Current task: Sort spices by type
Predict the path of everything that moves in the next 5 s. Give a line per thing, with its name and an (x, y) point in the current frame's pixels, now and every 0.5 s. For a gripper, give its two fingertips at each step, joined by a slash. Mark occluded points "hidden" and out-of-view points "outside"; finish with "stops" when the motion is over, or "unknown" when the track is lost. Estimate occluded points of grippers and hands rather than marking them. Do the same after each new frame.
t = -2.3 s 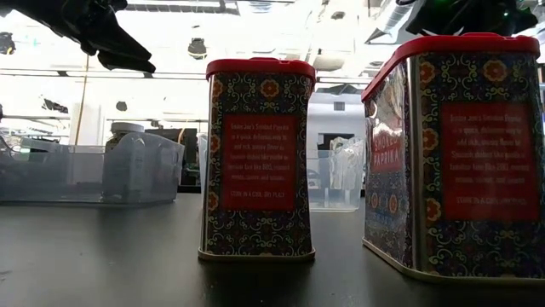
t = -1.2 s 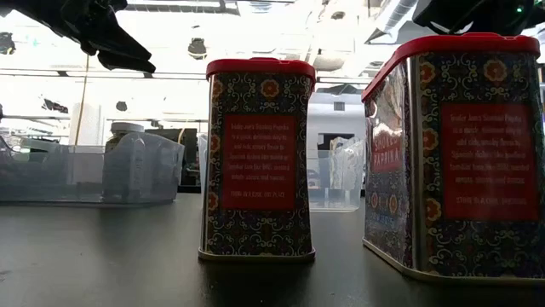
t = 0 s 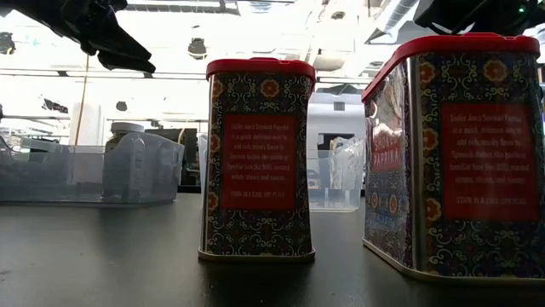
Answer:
robot's left gripper: (156, 69)/(151, 59) (156, 69)/(151, 59) (156, 69)/(151, 59) (156, 69)/(151, 59) (156, 69)/(151, 59) (156, 69)/(151, 59) (151, 77)/(145, 67) stops

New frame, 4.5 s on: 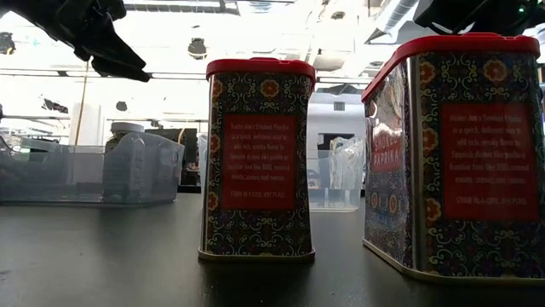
robot's right gripper: (443, 166)/(423, 160) (443, 166)/(423, 160) (443, 166)/(423, 160) (447, 167)/(421, 159) (444, 150)/(417, 144) (440, 140)/(415, 136) (437, 136)/(413, 135) (439, 136)/(409, 130) (436, 149)/(406, 139) (431, 158)/(405, 147) (423, 154)/(399, 143)

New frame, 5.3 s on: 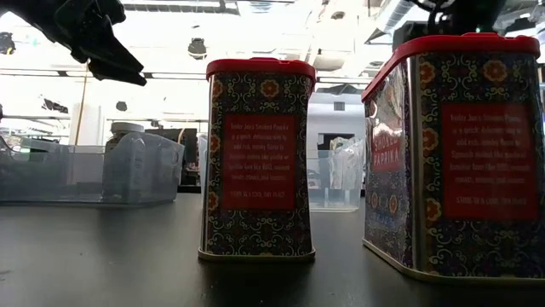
robot's right gripper: (430, 140)/(405, 131) (443, 132)/(421, 127) (467, 156)/(438, 144) (465, 158)/(437, 146) (461, 158)/(435, 144) (466, 156)/(440, 142) (453, 121)/(436, 116) (434, 94)/(433, 97) (412, 89)/(424, 98) (407, 110)/(432, 114) (424, 125)/(443, 124)

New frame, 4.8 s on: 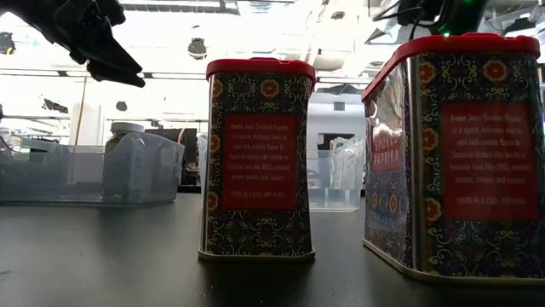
robot's right gripper: (417, 120)/(442, 121) (433, 138)/(448, 133) (424, 151)/(434, 144) (426, 165)/(434, 161) (426, 182)/(431, 179) (410, 160)/(415, 159) (329, 120)/(334, 121) (284, 146)/(289, 147) (281, 161)/(285, 162) (277, 153)/(283, 155) (307, 77)/(318, 88)

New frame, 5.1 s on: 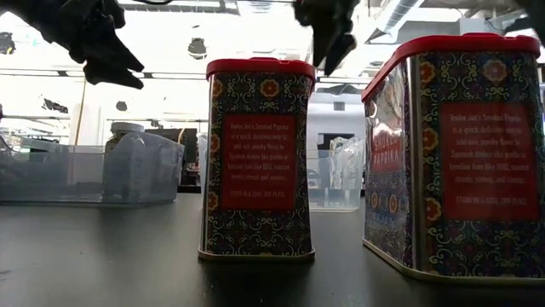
robot's left gripper: (144, 87)/(142, 72) (158, 83)/(157, 70) (206, 83)/(210, 70) (237, 78)/(245, 68) (251, 97)/(257, 91) (283, 105)/(287, 98) (292, 122)/(294, 115) (292, 144)/(292, 140) (291, 141)/(292, 137) (295, 133)/(298, 129) (301, 130)/(308, 125)
robot's right gripper: (320, 69)/(331, 79) (401, 76)/(418, 94) (433, 98)/(444, 114) (420, 77)/(423, 91) (417, 79)/(419, 91) (412, 87)/(416, 98) (412, 87)/(417, 98) (414, 89)/(418, 99) (415, 90)/(419, 100) (418, 94)/(422, 103) (420, 96)/(424, 104)

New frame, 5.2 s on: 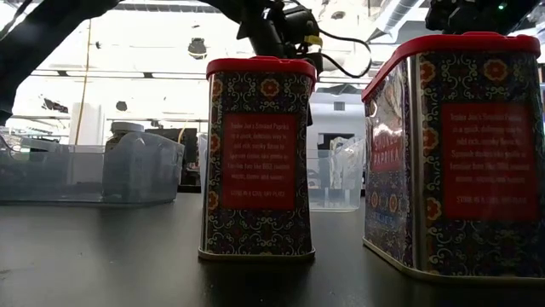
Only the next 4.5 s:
robot's left gripper: (302, 130)/(309, 125) (301, 130)/(311, 124) (299, 131)/(307, 127) (293, 160)/(299, 159) (283, 166)/(288, 165) (284, 166)/(288, 165) (284, 165)/(287, 165) (282, 162)/(286, 162) (290, 135)/(295, 133) (272, 100)/(274, 95)
robot's right gripper: (422, 97)/(425, 105) (421, 97)/(425, 105) (421, 97)/(425, 105) (422, 97)/(425, 105) (421, 99)/(425, 106) (420, 99)/(425, 107) (420, 99)/(425, 107) (414, 91)/(417, 101) (414, 76)/(407, 95) (400, 79)/(394, 99)

